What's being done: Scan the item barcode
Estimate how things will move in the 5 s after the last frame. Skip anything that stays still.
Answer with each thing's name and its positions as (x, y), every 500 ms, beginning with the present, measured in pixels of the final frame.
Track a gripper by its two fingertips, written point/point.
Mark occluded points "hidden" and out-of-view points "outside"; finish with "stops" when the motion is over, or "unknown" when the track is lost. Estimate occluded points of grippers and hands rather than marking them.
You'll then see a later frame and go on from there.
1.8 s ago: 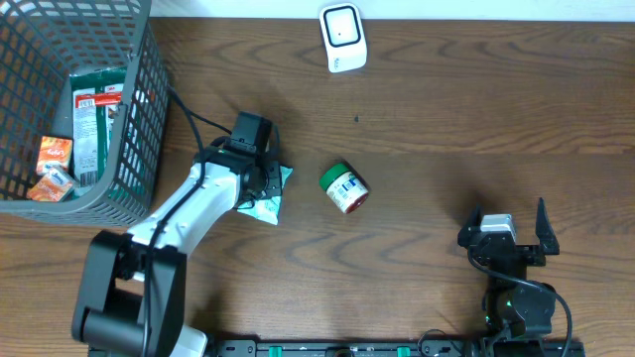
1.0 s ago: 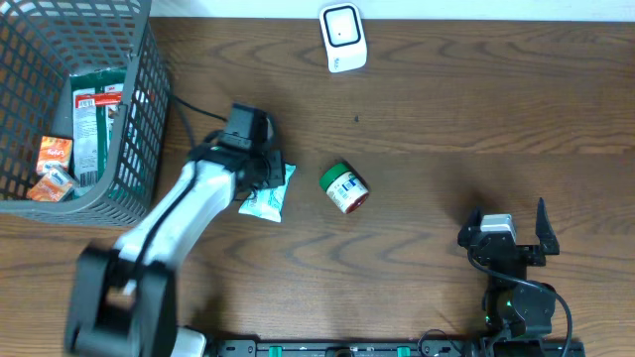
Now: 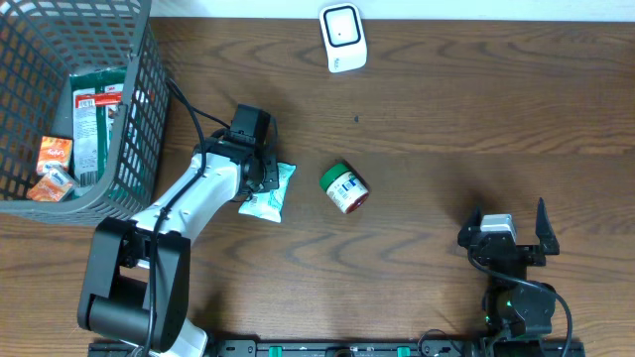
light teal wipes packet: (268, 190) (268, 190) (268, 190) (277, 191) (295, 191) (300, 190) stops
robot's left gripper: (257, 180)/(262, 179) (254, 179)/(259, 178) (237, 178)/(242, 177) (253, 191)/(259, 191) (270, 193)/(277, 193) (270, 180)/(278, 179) (254, 192)/(267, 192) (181, 52)/(220, 50) (22, 52)/(58, 32) (67, 61)/(93, 37) (84, 88)/(110, 60)

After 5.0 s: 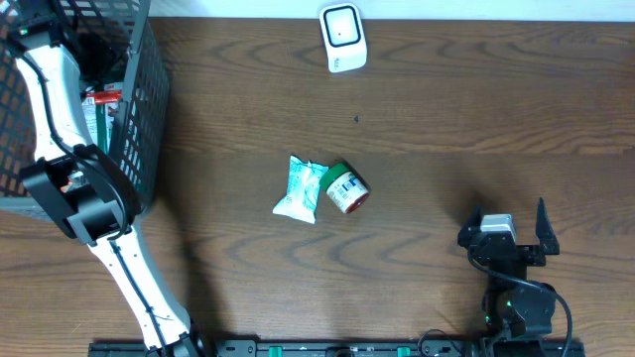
red stick sachet: (107, 96) hidden hidden (102, 86) (103, 92) (106, 106) (107, 111) (107, 111) (107, 111) (102, 112) (94, 113)
green 3M gloves package: (102, 129) (101, 119) (100, 116) (99, 117) (99, 124) (99, 137) stops
small orange tissue pack: hidden (53, 140) hidden hidden (54, 147) (51, 160) (51, 165) hidden hidden hidden (51, 165)
small orange tissue pack: (54, 183) (52, 173) hidden hidden (53, 177) (51, 194) (51, 201) stops
robot's left gripper: (84, 88)/(110, 60) (104, 107)/(123, 88) (101, 120)/(103, 119) (77, 136)/(78, 135) (40, 150)/(42, 148) (2, 207)/(4, 205) outside/(2, 95) (39, 89)/(58, 45) (79, 115)/(92, 77) (94, 128)/(104, 104) (90, 122)/(91, 121)

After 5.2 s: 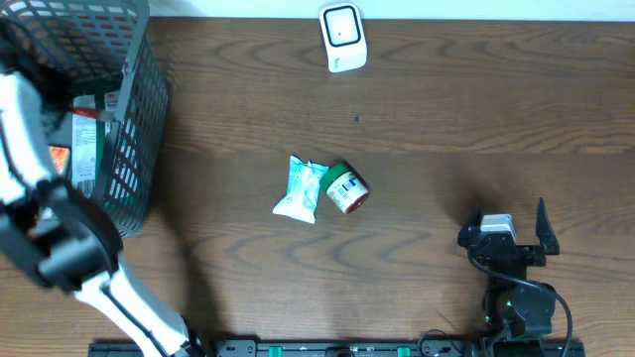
red stick sachet: (91, 113) (79, 152) (176, 172) (250, 174) (279, 179) (301, 178) (316, 190) stops
robot's left gripper: (58, 105)/(58, 103) (35, 126)/(37, 124) (166, 141)/(169, 140) (254, 167)/(256, 167) (281, 166)/(284, 166) (301, 162)/(304, 162) (301, 166)/(310, 166) (267, 130)/(298, 131) (38, 72)/(97, 41) (5, 112)/(58, 82) (58, 133)/(104, 113)

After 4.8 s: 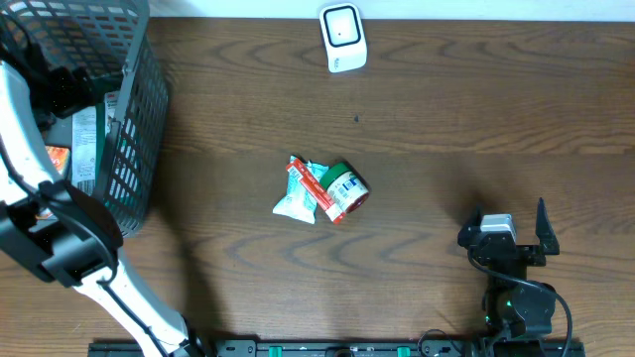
green 3M gloves package: (100, 139) (100, 139) (100, 137) (101, 136) (102, 137) (102, 137) (102, 135) (100, 133) (99, 133) (101, 136) (90, 121)
robot's left gripper: (50, 123)/(97, 102) (69, 144)/(111, 126) (76, 149)/(118, 132) (100, 142)/(103, 141) (77, 130)/(108, 116) (84, 152)/(122, 138) (80, 148)/(119, 135) (75, 145)/(115, 132) (64, 134)/(105, 123) (77, 144)/(117, 132) (113, 144)/(115, 144)

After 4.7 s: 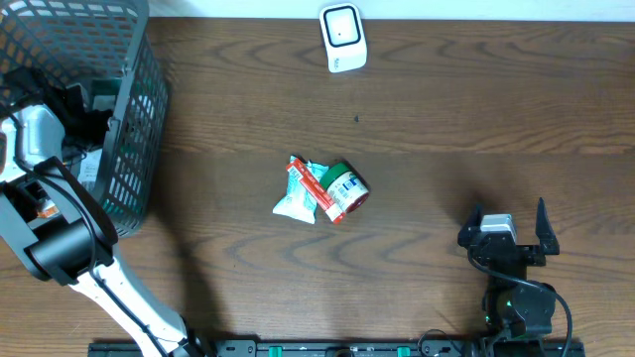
green 3M gloves package: (102, 138) (82, 110) (62, 81) (45, 81) (94, 107) (179, 125) (231, 158) (243, 177) (245, 191) (253, 191) (253, 191)
robot's left gripper: (89, 148)/(124, 135) (114, 143)/(115, 143) (46, 78)/(48, 78) (19, 75)/(22, 74) (77, 114)/(80, 113) (156, 124)/(158, 123) (233, 153)/(235, 153) (221, 165)/(223, 165) (231, 184)/(232, 183) (223, 194)/(245, 185) (215, 170)/(242, 161)

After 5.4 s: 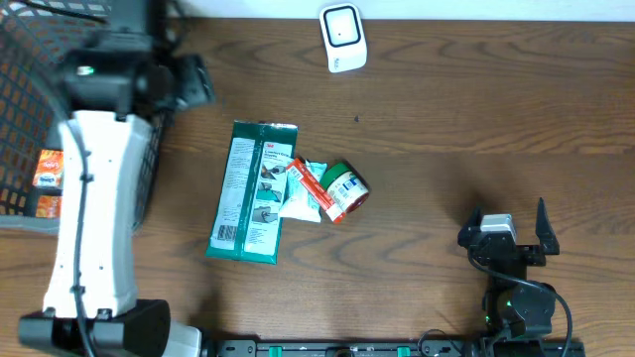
small orange tissue pack: (52, 169) (52, 169) (52, 169) (52, 169) (56, 167) (80, 144) (80, 143) (80, 141) (82, 138) (24, 82) (140, 100)
robot's left gripper: (158, 97)/(201, 85) outside/(38, 99) (8, 161)/(41, 125) (38, 168)/(73, 148) (57, 171)/(84, 156) (82, 129)/(101, 109) (59, 133)/(79, 118) (59, 152)/(81, 140) (82, 148)/(85, 146) (25, 102)/(28, 100) (130, 116)/(135, 115)

